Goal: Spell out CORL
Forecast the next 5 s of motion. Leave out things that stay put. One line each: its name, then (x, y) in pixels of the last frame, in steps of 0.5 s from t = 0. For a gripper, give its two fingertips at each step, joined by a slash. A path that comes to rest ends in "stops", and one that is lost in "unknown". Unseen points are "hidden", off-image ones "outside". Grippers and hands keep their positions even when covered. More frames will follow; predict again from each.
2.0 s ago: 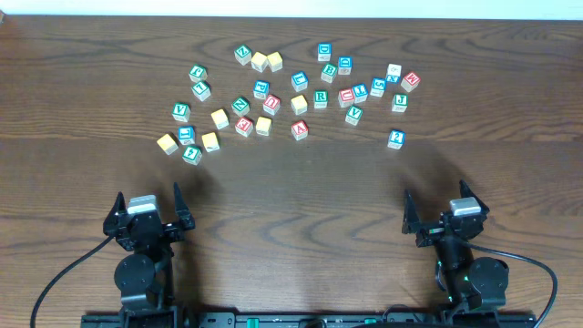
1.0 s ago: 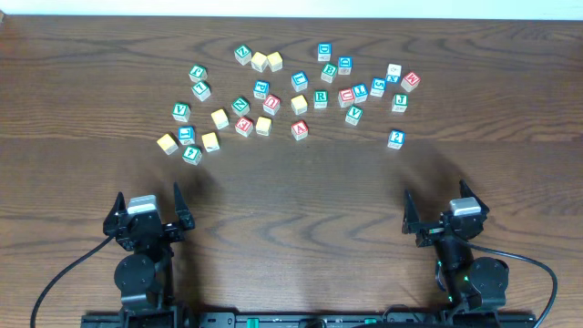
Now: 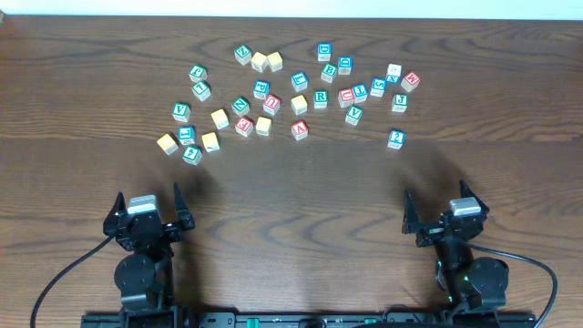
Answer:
robot's left gripper: (123, 195)/(173, 185) (123, 195)/(173, 185) (123, 194)/(173, 185) (112, 191)/(166, 180) (103, 168)/(159, 159) (119, 141)/(174, 138) (128, 136)/(180, 133) (125, 129)/(178, 126) (122, 120)/(176, 117) (130, 113)/(181, 111) (135, 109)/(185, 107)
robot's right gripper: (407, 190)/(456, 181) (407, 190)/(456, 181) (407, 190)/(456, 181) (407, 190)/(456, 181) (407, 190)/(456, 181) (407, 190)/(457, 181) (405, 189)/(455, 177) (409, 169)/(463, 153) (399, 120)/(447, 105) (390, 97)/(434, 85) (382, 82)/(426, 76)

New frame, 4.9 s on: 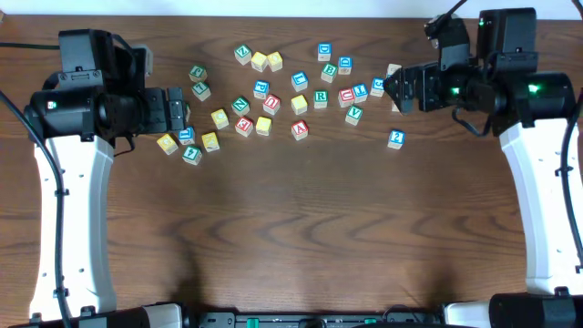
robot's left gripper: (133, 112)/(183, 110) (126, 101)/(177, 96) (109, 104)/(162, 93) (109, 104)/(161, 94) (109, 103)/(161, 93) (118, 101)/(168, 87) (183, 103)/(215, 90) (205, 117)/(229, 107) (206, 119)/(228, 110) (208, 118)/(224, 112) (211, 118)/(221, 114)
robot's right gripper: (384, 84)/(428, 75) (351, 79)/(392, 79) (325, 59)/(369, 60) (315, 57)/(349, 58) (295, 68)/(327, 67) (283, 78)/(314, 78) (361, 68)/(395, 74) (366, 75)/(402, 81) stops

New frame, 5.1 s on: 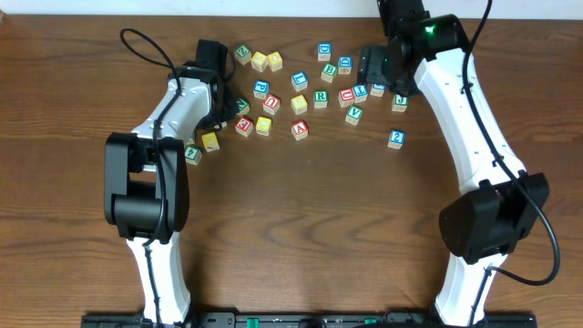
yellow C letter block: (220, 118) hidden hidden (256, 167) (259, 172) (261, 176) hidden hidden hidden hidden hidden
robot's left gripper: (211, 118)/(221, 114) (206, 113)/(216, 109) (224, 124)/(236, 123) (252, 170)/(262, 171) (255, 173)/(265, 174) (255, 168)/(265, 169) (255, 166)/(265, 167) (251, 168)/(268, 170) (249, 175)/(265, 177) (250, 173)/(265, 174) (254, 172)/(263, 172)

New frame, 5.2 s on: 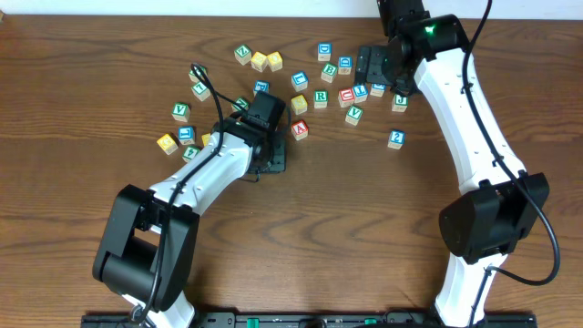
robot's left gripper: (262, 162)/(272, 163) (286, 163)/(296, 164) (278, 170)/(288, 171) (278, 168)/(289, 169) (273, 166)/(290, 168) (206, 119)/(230, 116) (162, 122)/(186, 114) (162, 122)/(186, 114) (162, 122)/(186, 114) (163, 125)/(187, 117) (166, 120)/(189, 113)
robot's right gripper: (364, 75)/(409, 81) (365, 77)/(410, 84) (366, 79)/(410, 85) (367, 79)/(412, 85) (366, 78)/(413, 85) (356, 71)/(402, 77) (341, 76)/(385, 78) (334, 77)/(376, 78) (329, 55)/(368, 57) (327, 53)/(366, 54) (318, 57)/(358, 57)

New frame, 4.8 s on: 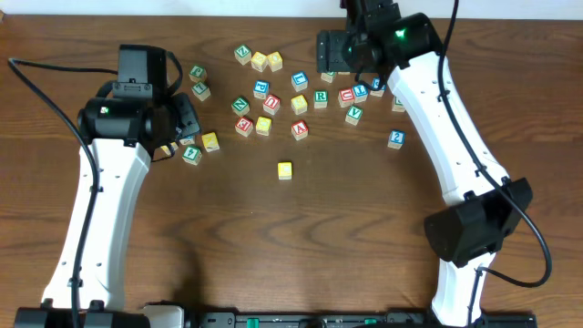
robot's left gripper: (166, 126)/(189, 118) (166, 115)/(189, 108) (168, 109)/(191, 102) (179, 106)/(201, 100) (245, 107)/(265, 106) (264, 123)/(283, 126) (256, 111)/(275, 115) (255, 121)/(273, 125) (259, 122)/(269, 125) (258, 113)/(269, 114) (304, 149)/(315, 150)
robot's right gripper: (319, 56)/(359, 56) (318, 58)/(359, 58) (316, 60)/(356, 61) (294, 78)/(324, 78) (341, 80)/(374, 85) (345, 86)/(377, 90) (345, 88)/(378, 92) (345, 88)/(378, 92) (344, 88)/(379, 93) (344, 89)/(380, 93) (347, 93)/(384, 97)

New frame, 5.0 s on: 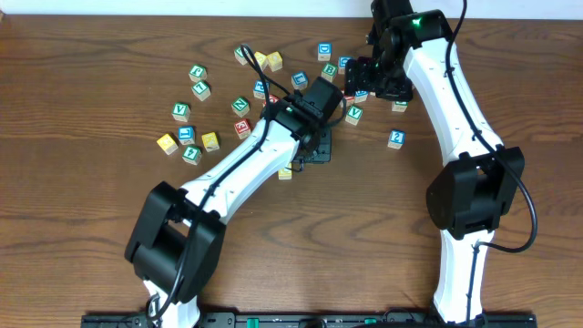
robot's left gripper: (304, 149)/(315, 150) (299, 166)/(310, 166) (296, 164)/(310, 164) (252, 104)/(272, 103) (164, 108)/(185, 101) (131, 112)/(153, 103) stops
robot's right gripper: (347, 93)/(384, 97) (348, 93)/(387, 97) (348, 93)/(387, 97) (346, 89)/(384, 92) (300, 91)/(337, 87) (289, 83)/(324, 80) (295, 93)/(325, 93) (309, 87)/(331, 89) (311, 92)/(327, 94) (316, 95)/(325, 96) (321, 83)/(330, 84)

